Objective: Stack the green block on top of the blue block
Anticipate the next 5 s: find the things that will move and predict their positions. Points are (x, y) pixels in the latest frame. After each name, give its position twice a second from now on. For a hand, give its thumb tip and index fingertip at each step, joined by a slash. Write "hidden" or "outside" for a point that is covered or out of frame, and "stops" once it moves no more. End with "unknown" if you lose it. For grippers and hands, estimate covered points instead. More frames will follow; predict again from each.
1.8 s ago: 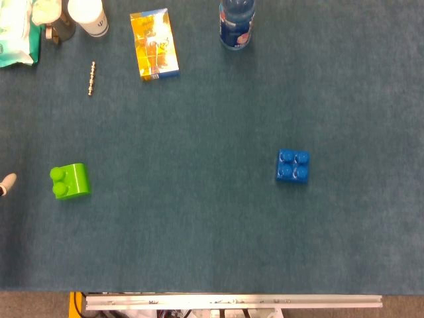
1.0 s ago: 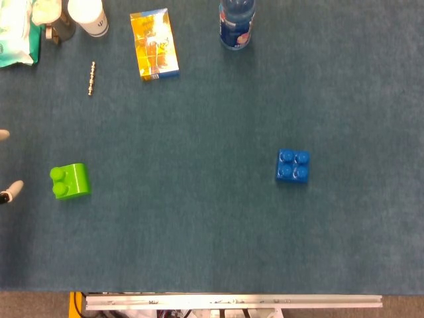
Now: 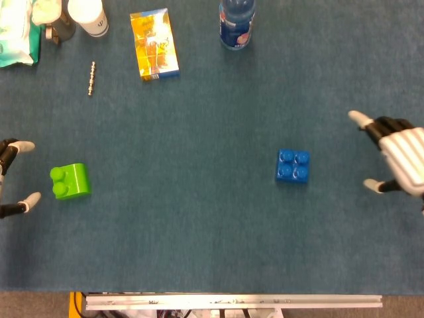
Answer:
blue block: (293, 166) (293, 166) (293, 166) (291, 169) (287, 164) (266, 151) (227, 149) (202, 151) (195, 152) (193, 150) (190, 148)
left robot hand: (39, 193)/(34, 146) (37, 197)/(32, 148) (32, 198)/(27, 150) (31, 199)/(25, 151) (28, 200)/(22, 152) (28, 199)/(21, 152) (32, 198)/(26, 151) (32, 199)/(27, 151) (30, 200)/(26, 153) (31, 199)/(26, 152) (40, 201)/(38, 146)
right robot hand: (365, 182)/(350, 113) (328, 184)/(303, 125) (306, 186)/(277, 133) (299, 192)/(266, 142) (291, 182)/(266, 144) (269, 167)/(248, 134) (232, 164)/(206, 133) (206, 167)/(179, 137) (198, 167)/(170, 137) (196, 166)/(169, 134) (210, 154)/(175, 110)

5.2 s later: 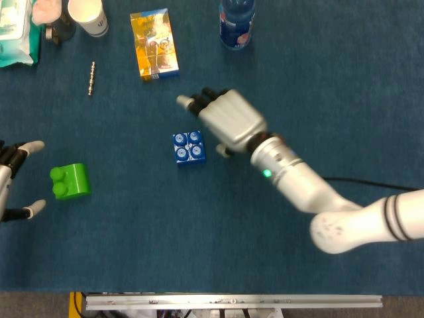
blue block: (189, 148) (189, 148) (189, 148) (189, 148) (189, 148) (189, 148) (189, 148) (189, 148) (189, 148) (187, 148) (179, 148)
green block: (70, 181) (70, 181) (70, 181) (70, 181) (69, 177) (74, 171) (88, 156) (99, 149) (90, 156) (86, 158) (81, 159)
left robot hand: (44, 201)/(43, 144) (59, 206)/(61, 141) (68, 204)/(67, 142) (72, 200)/(64, 149) (71, 195)/(59, 155) (74, 188)/(63, 151) (87, 174)/(77, 137) (98, 168)/(88, 131) (90, 175)/(79, 136) (85, 177)/(74, 139) (81, 178)/(69, 139)
right robot hand: (217, 148)/(178, 99) (275, 111)/(240, 51) (290, 113)/(257, 51) (295, 116)/(263, 54) (299, 114)/(268, 50) (301, 113)/(271, 49) (305, 120)/(273, 58) (307, 140)/(272, 83) (274, 163)/(231, 116) (249, 175)/(204, 134) (230, 179)/(183, 138)

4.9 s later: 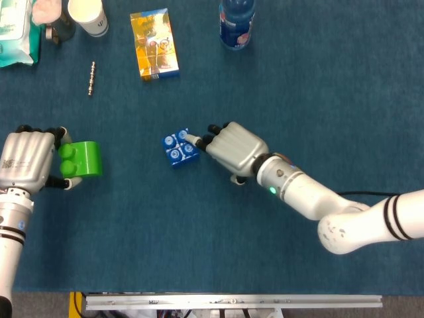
green block: (81, 159) (85, 155) (108, 146) (130, 140) (139, 136) (153, 135) (156, 134) (160, 138) (165, 139) (158, 135) (143, 132)
left robot hand: (81, 178)/(69, 140) (85, 175)/(74, 136) (108, 166)/(96, 128) (130, 159)/(116, 121) (141, 155)/(124, 119) (156, 154)/(137, 118) (160, 153)/(140, 118) (165, 156)/(143, 122) (170, 158)/(148, 123) (162, 154)/(141, 119) (147, 151)/(127, 115)
right robot hand: (232, 178)/(185, 136) (235, 170)/(190, 127) (289, 123)/(249, 64) (344, 107)/(313, 41) (364, 101)/(337, 34) (371, 99)/(344, 32) (374, 95)/(347, 28) (378, 94)/(350, 28) (377, 101)/(348, 36) (345, 134)/(305, 78) (303, 164)/(254, 119)

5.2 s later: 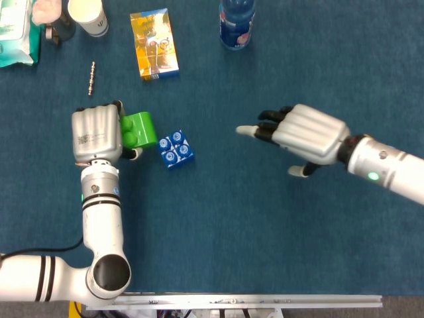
green block: (138, 131) (123, 124) (113, 125) (98, 127) (81, 129) (77, 131) (83, 133) (117, 138) (140, 141) (153, 144) (164, 147)
left robot hand: (141, 150)/(123, 113) (125, 143)/(108, 106) (115, 143)/(99, 106) (100, 147)/(82, 109) (85, 148)/(65, 112) (80, 150)/(59, 114) (86, 153)/(67, 116) (117, 157)/(103, 118) (140, 160)/(127, 122) (153, 163)/(139, 126) (165, 166)/(150, 129)
right robot hand: (289, 171)/(237, 130) (248, 167)/(195, 131) (217, 166)/(166, 132) (214, 160)/(165, 124) (207, 157)/(159, 119) (203, 163)/(155, 125) (209, 157)/(163, 116) (242, 116)/(201, 62) (273, 92)/(236, 31) (283, 89)/(247, 28) (287, 88)/(251, 28)

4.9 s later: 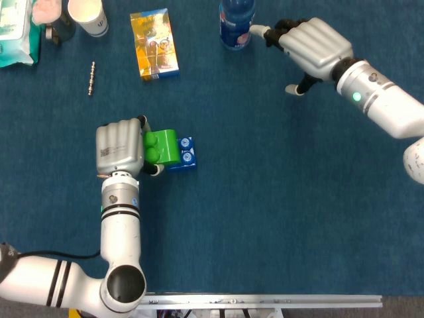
green block: (162, 147) (174, 148) (174, 148) (178, 149) (178, 150) (178, 152) (178, 152) (178, 152) (178, 148) stops
left robot hand: (162, 166)/(148, 129) (174, 166)/(160, 130) (176, 168)/(160, 131) (179, 168)/(164, 131) (180, 168)/(165, 132) (179, 170)/(166, 134) (178, 170)/(165, 134) (179, 169)/(166, 133) (178, 163)/(160, 101) (168, 156)/(148, 89) (135, 127)/(119, 66)
right robot hand: (286, 88)/(250, 28) (289, 88)/(254, 28) (293, 87)/(259, 28) (295, 88)/(260, 29) (297, 87)/(263, 27) (299, 85)/(265, 26) (299, 85)/(266, 25) (299, 84)/(267, 23) (301, 82)/(269, 21) (317, 74)/(289, 8) (362, 67)/(343, 2)

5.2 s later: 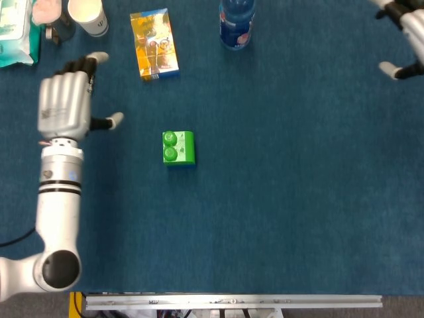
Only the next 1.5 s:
left robot hand: (122, 115)/(107, 57) (68, 116)/(54, 63) (28, 143)/(13, 93) (11, 168)/(0, 119)

